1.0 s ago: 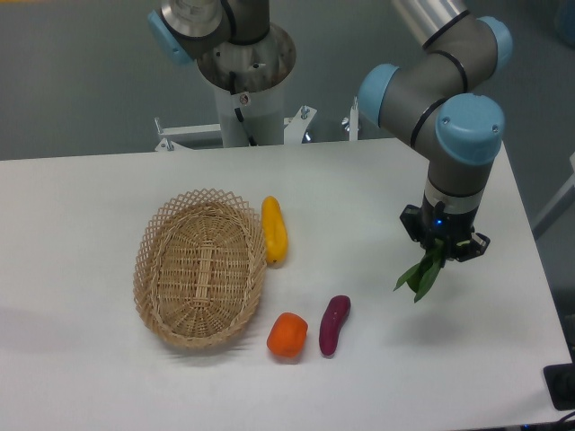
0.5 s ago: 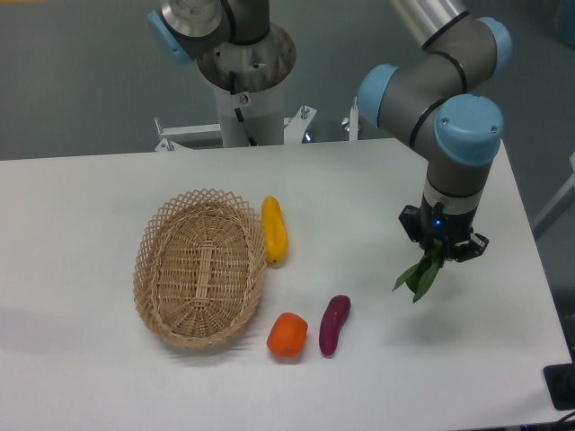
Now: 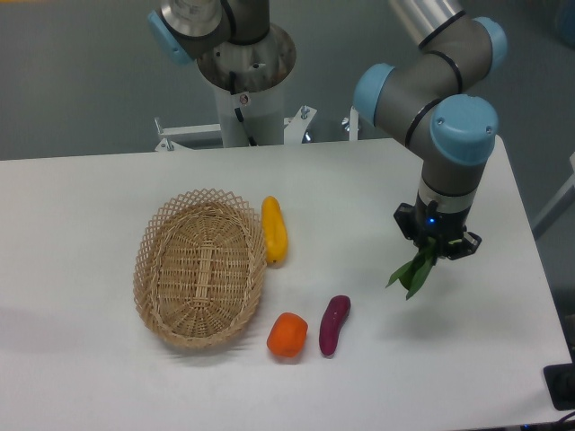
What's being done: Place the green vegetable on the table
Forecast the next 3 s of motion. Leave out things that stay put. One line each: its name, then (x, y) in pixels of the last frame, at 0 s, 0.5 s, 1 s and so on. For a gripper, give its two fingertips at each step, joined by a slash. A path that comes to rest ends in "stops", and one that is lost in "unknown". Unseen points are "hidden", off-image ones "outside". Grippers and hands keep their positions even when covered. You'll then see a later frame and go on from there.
green leafy vegetable: (424, 262) (392, 245) (354, 215) (332, 198) (334, 229) (340, 232) (341, 233)
gripper: (435, 258)/(429, 256) (402, 241)/(397, 238) (361, 213)/(358, 209) (348, 203)/(333, 184) (353, 207)/(326, 174) (386, 222)/(352, 191) (426, 241)/(387, 211)

